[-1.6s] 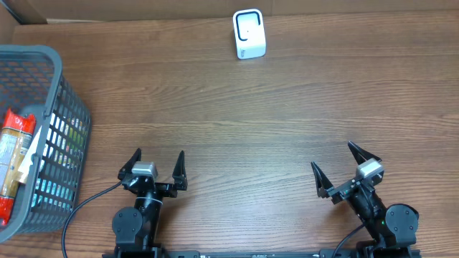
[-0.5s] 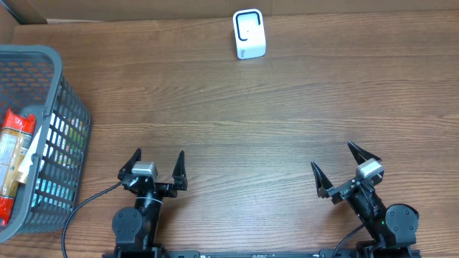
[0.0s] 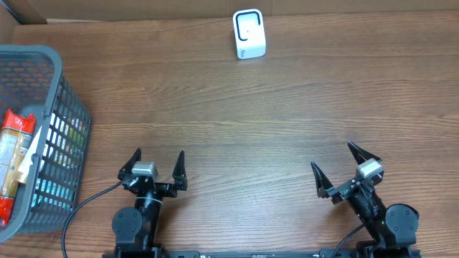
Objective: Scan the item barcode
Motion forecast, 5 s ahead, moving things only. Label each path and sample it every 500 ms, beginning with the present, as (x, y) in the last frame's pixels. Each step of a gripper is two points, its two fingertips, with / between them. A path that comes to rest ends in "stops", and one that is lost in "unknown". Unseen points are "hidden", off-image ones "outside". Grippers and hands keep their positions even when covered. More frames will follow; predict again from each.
robot's left gripper: (140, 151)/(177, 153) (141, 151)/(178, 153) (111, 128)/(159, 130) (2, 75)/(61, 50) outside outside/(16, 144) (3, 175)/(35, 149) (8, 144)/(48, 138) (27, 152)/(62, 149) (33, 153)/(61, 150) (47, 142)/(66, 141)

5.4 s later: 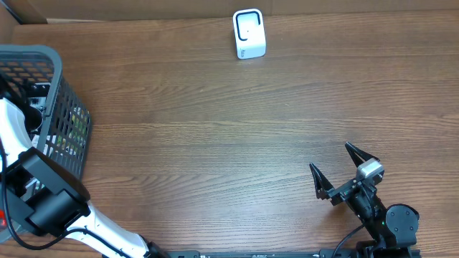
white tube with gold cap: (36, 149) (36, 148) (37, 145) (39, 144) (39, 144) (39, 144) (34, 126) (11, 49) (143, 37) (204, 97) (246, 141)
robot's left gripper: (36, 129)/(69, 126) (23, 137)/(58, 135) (15, 155)/(51, 149) (23, 156)/(55, 152) (37, 159)/(58, 157) (46, 158)/(47, 158) (49, 128)/(49, 128) (10, 53)/(10, 53) (144, 47)/(144, 47) (203, 103)/(204, 103) (221, 136)/(242, 133)

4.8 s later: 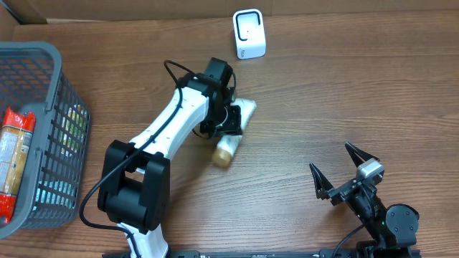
white tube with gold cap: (235, 132) (263, 154) stops
green snack pouch: (72, 131) (72, 131) (72, 131) (72, 131) (72, 131) (71, 131) (70, 130) (70, 129) (31, 102) (109, 78) (183, 102)
robot's left gripper: (227, 134)/(238, 133) (200, 107)/(225, 101) (27, 138)/(56, 100) (9, 152)/(28, 114) (30, 156)/(56, 129) (48, 155)/(72, 134) (59, 150)/(76, 136) (71, 144)/(72, 143) (32, 114)/(32, 114) (76, 76)/(77, 75) (187, 116)/(188, 116)

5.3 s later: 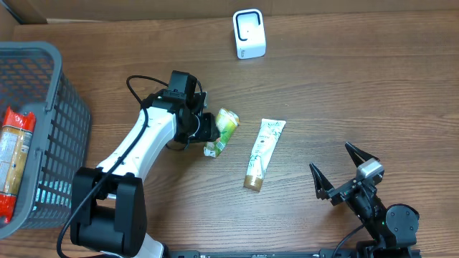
teal packet: (54, 193) (54, 193) (54, 193) (54, 193) (54, 193) (55, 193) (50, 170) (41, 127) (32, 83) (72, 80) (157, 113)
robot's left gripper: (201, 137)/(214, 135) (181, 108)/(217, 103) (26, 147)/(60, 108) outside/(10, 141) (31, 215)/(40, 176) (45, 216)/(53, 181) (52, 204)/(59, 183) (46, 191)/(47, 190) outside (112, 63)/(113, 63) (158, 110)/(161, 109)

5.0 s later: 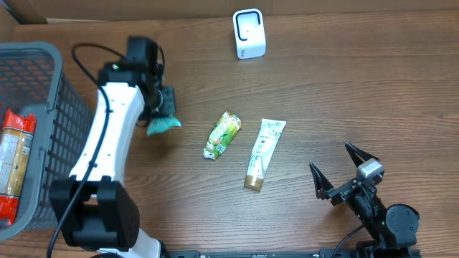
teal packet: (162, 115) (166, 137) stops
robot's left gripper: (159, 113)/(162, 113) (152, 121)/(178, 117) (110, 85)/(146, 72) outside/(16, 99) outside outside outside/(11, 152) outside/(31, 156) outside/(29, 155) (3, 169)/(37, 159) (19, 162)/(20, 162)

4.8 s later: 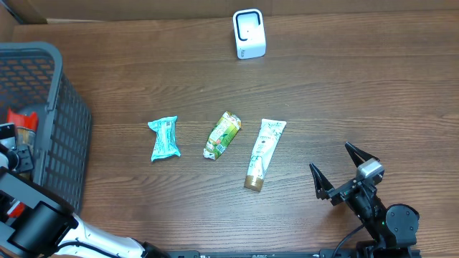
spaghetti pack with red ends: (16, 166) (17, 164) (17, 163) (17, 163) (14, 153) (5, 113) (46, 104) (120, 117) (195, 129) (207, 132) (207, 133)
robot's left gripper: (15, 165)/(24, 163) (14, 162)/(40, 155) (4, 159)/(41, 150) (12, 159)/(38, 152) (27, 151)/(29, 151) outside outside (160, 80)/(163, 80) (199, 114)/(205, 113) (194, 115)/(222, 110) (189, 97)/(219, 96)

